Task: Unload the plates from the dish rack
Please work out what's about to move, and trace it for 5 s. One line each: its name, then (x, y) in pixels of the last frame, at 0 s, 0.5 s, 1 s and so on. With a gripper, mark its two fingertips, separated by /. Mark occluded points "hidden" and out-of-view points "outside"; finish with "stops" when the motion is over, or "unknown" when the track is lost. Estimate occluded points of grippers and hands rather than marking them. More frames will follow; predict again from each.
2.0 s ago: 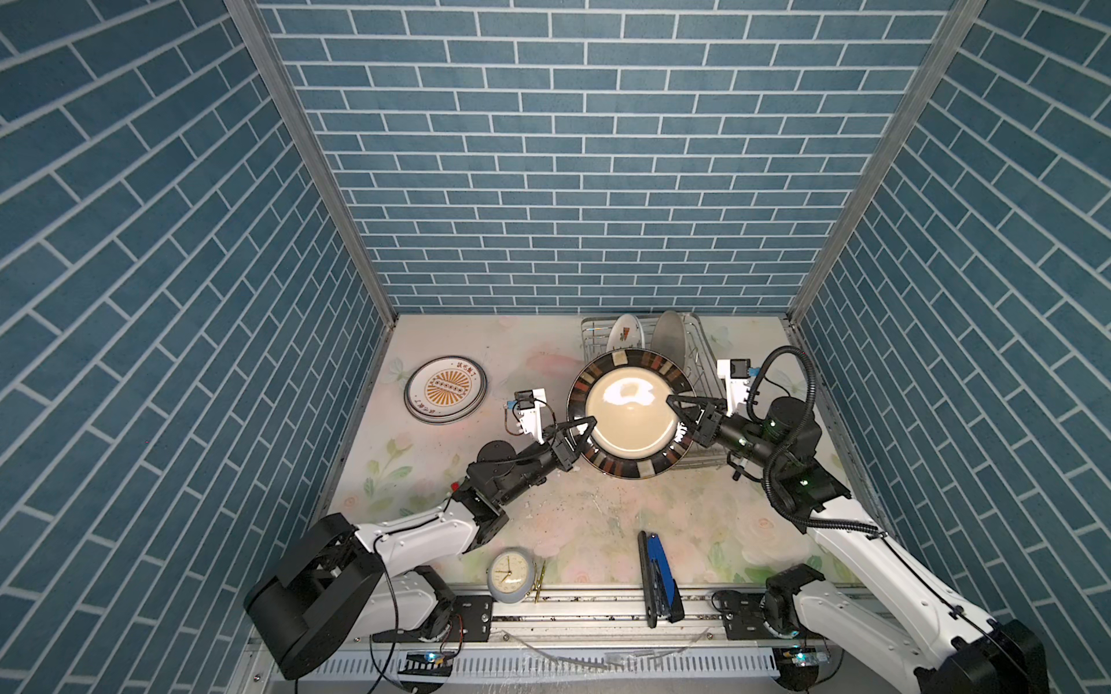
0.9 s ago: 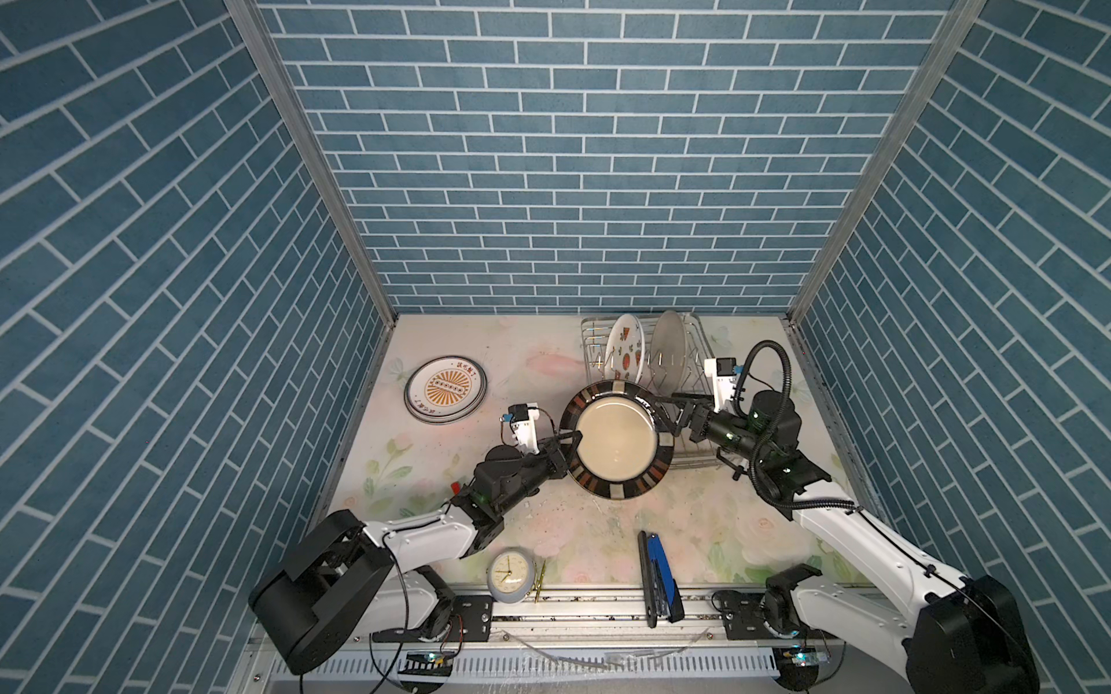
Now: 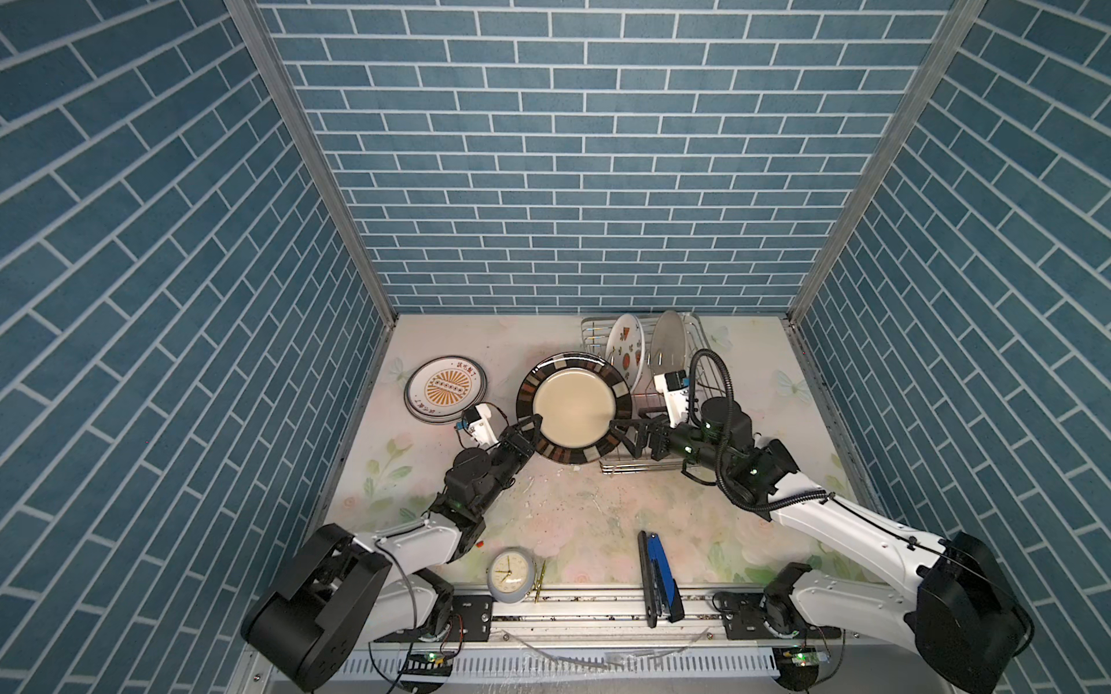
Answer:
cream plate with dark striped rim: (575, 408) (550, 416) (532, 423) (521, 429) (522, 431) (523, 434) stops
robot's left gripper: (539, 418)/(540, 417) (515, 425)/(517, 423) (501, 442)/(502, 439) (493, 447)/(495, 444) (493, 455)/(494, 452) (496, 458)/(497, 455) (500, 459)/(501, 455) (502, 464)/(505, 457) (504, 463)/(508, 447) (499, 465)/(506, 437) (478, 461)/(490, 425)
robot's right gripper: (612, 422)/(640, 412) (592, 426)/(622, 413) (564, 426)/(594, 409) (555, 426)/(585, 408) (553, 430)/(583, 412) (547, 431)/(577, 412) (544, 431)/(574, 412) (544, 430)/(574, 411) (544, 429)/(575, 410) (545, 427)/(576, 409) (547, 418)/(579, 399)

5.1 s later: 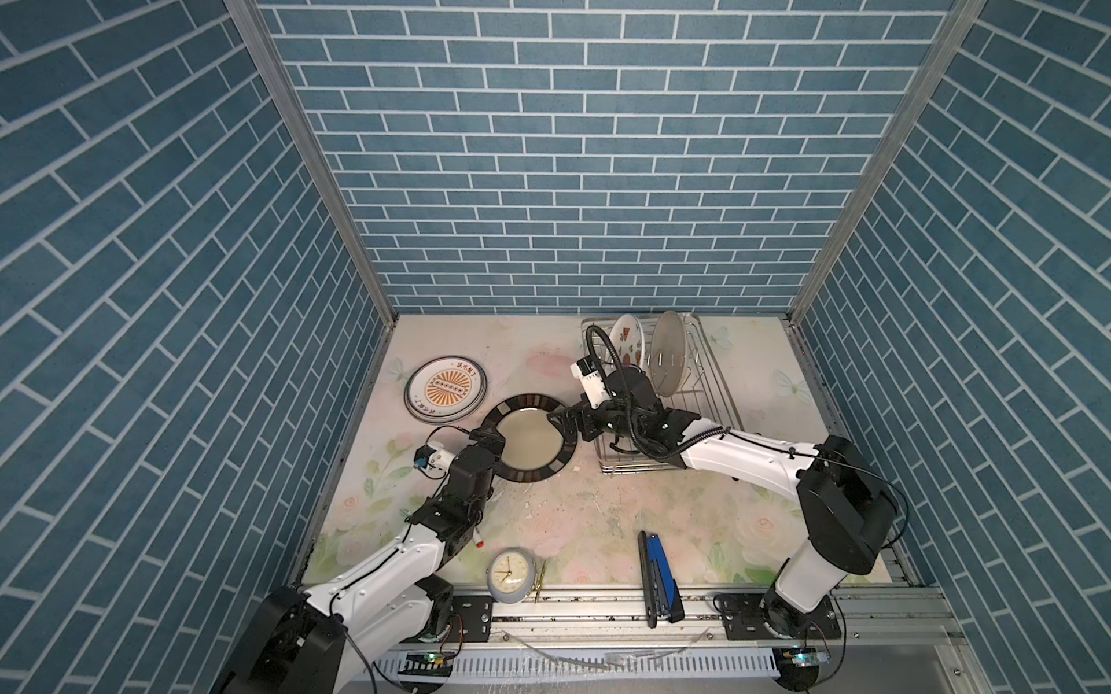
robot's left gripper: (479, 462)/(492, 425) (487, 434)/(511, 407) (555, 415)/(581, 409) (582, 408)/(604, 416) (581, 409)/(602, 421) (570, 411)/(593, 421) stops
robot's right gripper: (548, 417)/(580, 398) (572, 399)/(610, 381) (617, 371)/(663, 362) (638, 348)/(675, 345) (633, 336)/(652, 333) (634, 333)/(645, 331) (637, 331)/(643, 331) (639, 331)/(645, 330) (637, 329)/(642, 328) stops

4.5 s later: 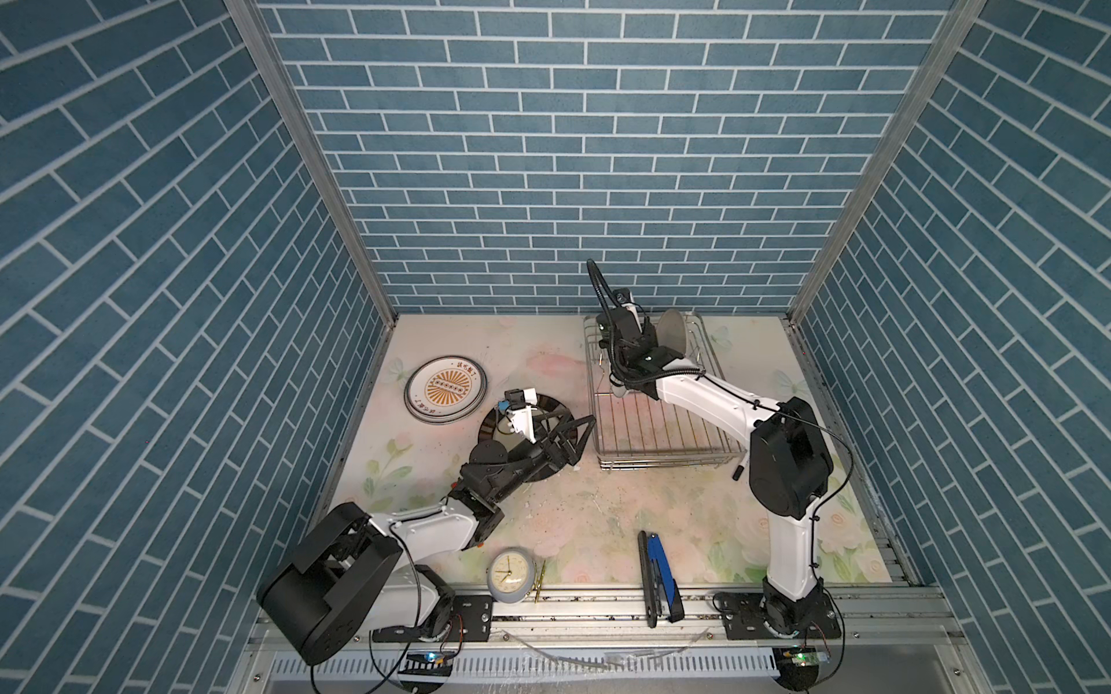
white watermelon-pattern plate: (620, 350) (621, 349) (624, 349) (628, 350) hidden (656, 376) (655, 386) (645, 407) (635, 413) (628, 417) (626, 418)
robot's left gripper: (570, 411)/(594, 420) (569, 413)/(594, 420) (569, 414)/(594, 421) (570, 414)/(594, 420) (562, 414)/(589, 417) (562, 414)/(589, 417) (573, 419)/(597, 423) (589, 415)/(605, 418) (585, 416)/(601, 416) (592, 419)/(597, 418) (593, 424)/(599, 423)
robot's right gripper: (634, 328)/(639, 327) (634, 324)/(639, 323) (638, 321)/(643, 320) (647, 320)/(653, 318) (659, 330)/(665, 329) (688, 349)/(693, 348) (693, 365)/(696, 366) (680, 385)/(682, 385) (670, 388)/(672, 389) (660, 393)/(663, 393) (662, 394)/(665, 394)

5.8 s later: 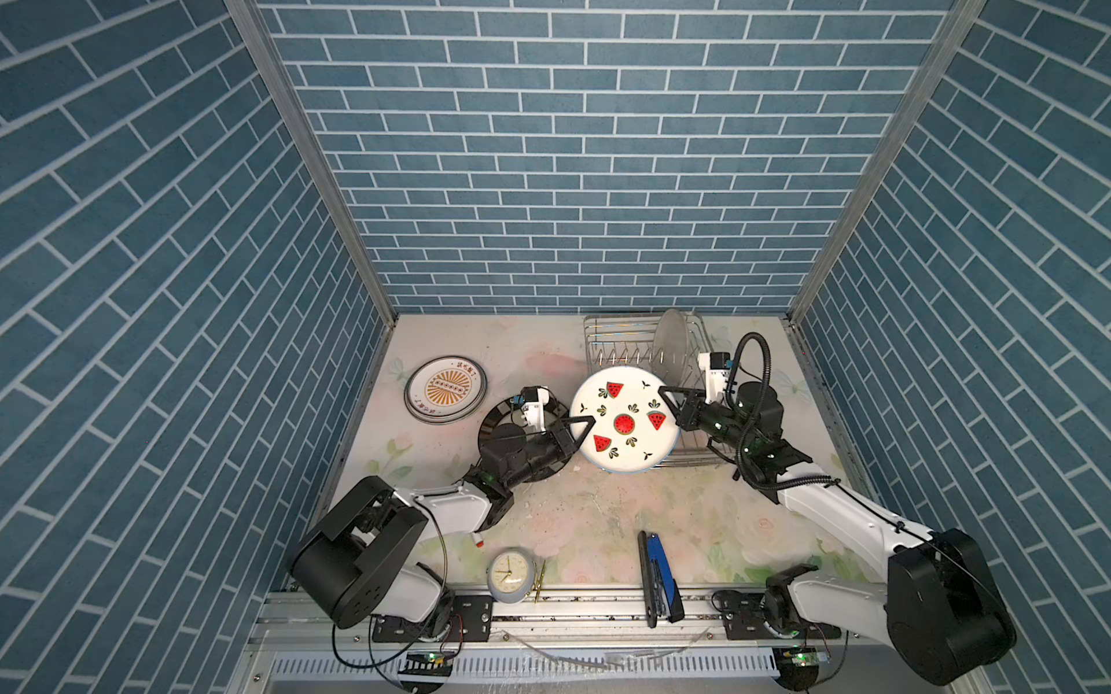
white watermelon-pattern plate: (625, 418) (625, 421) (618, 423) (594, 416) (563, 410) (540, 414) (527, 424) (523, 434) stops
robot's left gripper: (592, 422)/(595, 420) (594, 421)/(596, 420) (584, 422)/(587, 421) (562, 420)/(564, 418) (530, 415)/(531, 413) (509, 424)/(510, 422) (499, 436)/(501, 433) (494, 447)/(496, 444) (495, 455)/(497, 452) (494, 452)/(497, 448) (493, 451)/(499, 442)
robot's right gripper: (659, 390)/(662, 390) (654, 395)/(663, 395) (644, 399)/(658, 398) (624, 403)/(650, 398) (609, 407)/(637, 397) (583, 411)/(610, 393) (554, 417)/(580, 396) (542, 425)/(567, 404) stops

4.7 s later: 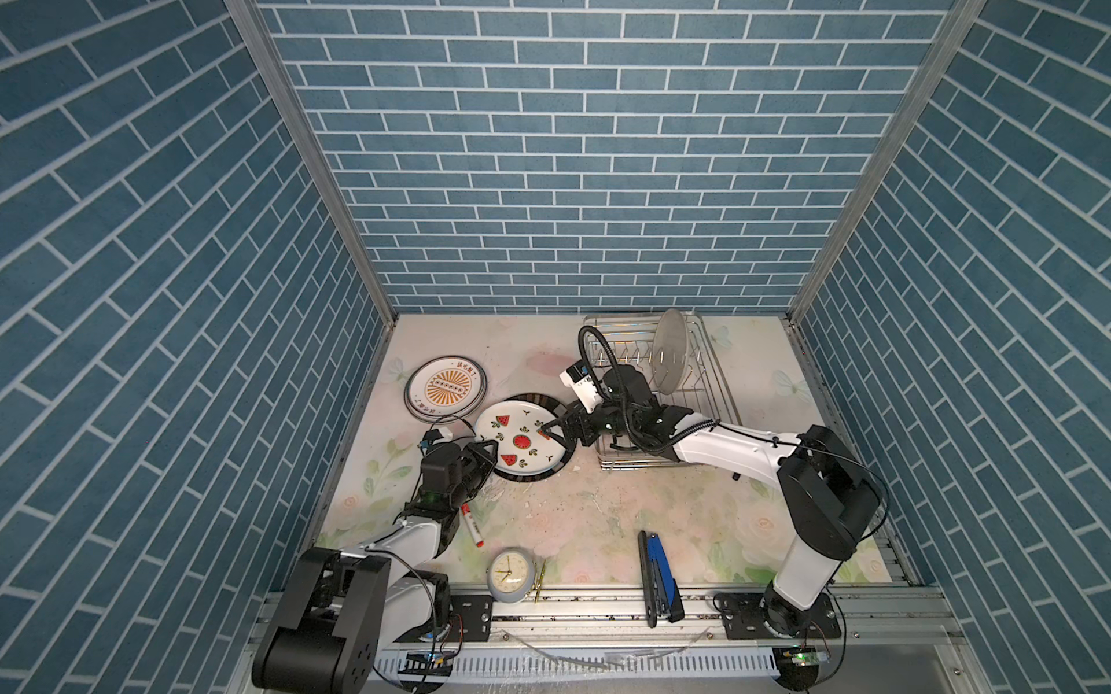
robot's left gripper: (494, 448)/(497, 442) (493, 447)/(499, 437) (490, 449)/(500, 435) (487, 447)/(499, 433) (488, 445)/(501, 433) (486, 444)/(497, 434) (487, 443)/(495, 436) (485, 445)/(491, 438) (478, 441)/(490, 429) (473, 430)/(502, 407) (532, 420)/(563, 415)
robot's right gripper: (542, 430)/(567, 410) (542, 430)/(567, 410) (540, 431)/(564, 412) (540, 426)/(565, 407) (539, 426)/(563, 407) (539, 426)/(563, 407) (539, 426)/(563, 408) (538, 425)/(563, 407) (536, 424)/(560, 406) (547, 407)/(579, 386) (614, 367)/(654, 355)

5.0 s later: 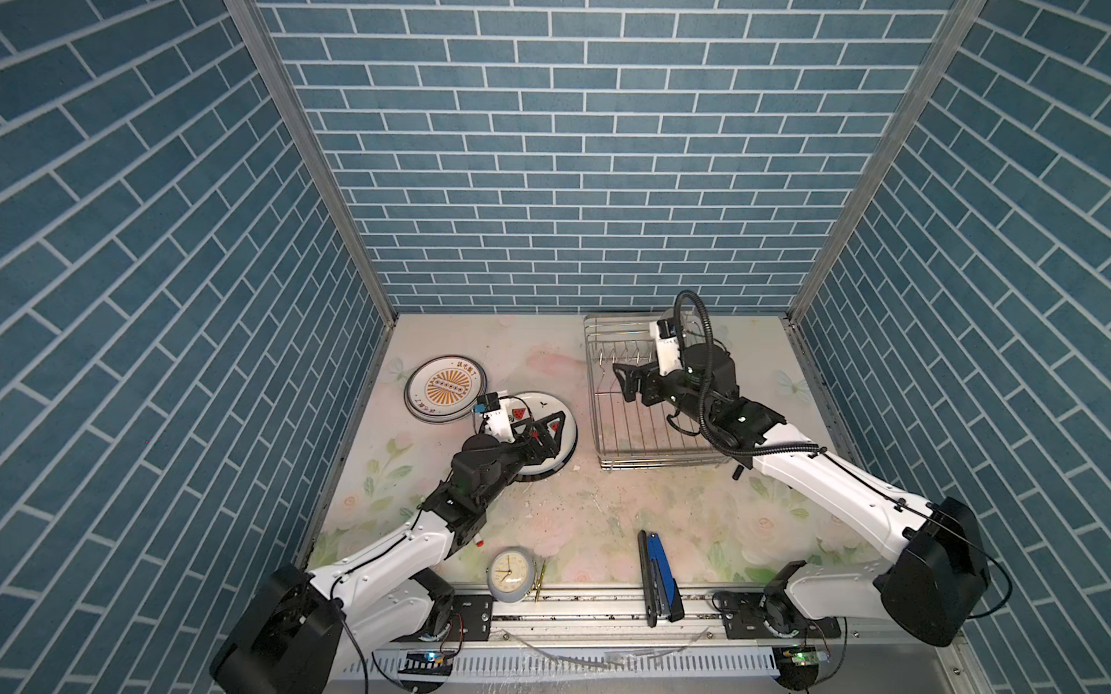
plain beige plate: (668, 352) (668, 352) (668, 352) (664, 349) (658, 345) (667, 343) (675, 341) (645, 359) (619, 376) (613, 383) (607, 387)
robot's left gripper: (532, 420)/(563, 415) (582, 399)/(613, 399) (590, 401)/(620, 401) (591, 399)/(619, 398) (587, 402)/(616, 400) (580, 403)/(610, 402) (575, 401)/(605, 405) (579, 406)/(604, 410) (583, 409)/(593, 409) stops
robot's right gripper: (614, 367)/(654, 355) (667, 338)/(703, 338) (679, 337)/(691, 336) (685, 335)/(690, 335) (678, 331)/(683, 330) (682, 316)/(687, 314) (706, 320)/(712, 320) (677, 350)/(681, 350) (651, 358)/(655, 358) (647, 366)/(650, 366) (640, 375)/(642, 375)

